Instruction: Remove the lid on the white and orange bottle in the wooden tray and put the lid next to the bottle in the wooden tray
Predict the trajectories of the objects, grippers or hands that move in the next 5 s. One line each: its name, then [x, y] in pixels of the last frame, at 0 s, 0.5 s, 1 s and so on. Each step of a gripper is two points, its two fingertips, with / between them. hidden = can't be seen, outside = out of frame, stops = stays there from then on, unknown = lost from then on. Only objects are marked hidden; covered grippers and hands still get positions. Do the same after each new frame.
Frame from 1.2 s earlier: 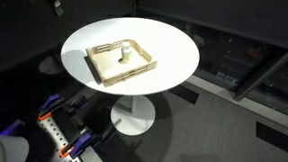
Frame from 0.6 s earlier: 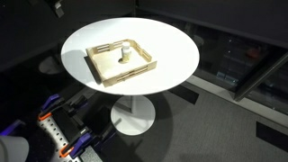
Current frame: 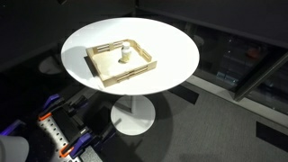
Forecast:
gripper: [63, 3]/outside [87, 4]/outside [111, 20]/[95, 11] [116, 25]/[101, 17] [120, 29]/[106, 21] [127, 34]/[114, 27] [132, 39]/[120, 33] [133, 47]/[122, 40] stops

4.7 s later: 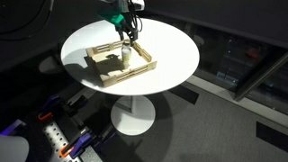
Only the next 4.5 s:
white bottle lid: [126, 44] [126, 44] [126, 44] [126, 44] [126, 44] [126, 42] [122, 35] [114, 37] [110, 44] [112, 58]
gripper: [132, 46]/[123, 41] [132, 46]/[124, 42] [132, 47]/[124, 43] [131, 47]/[124, 44] [130, 47]/[125, 44] [131, 44]/[126, 42] [126, 38]/[120, 35] [117, 37]/[111, 35] [115, 47]/[110, 44] [116, 52]/[107, 47]

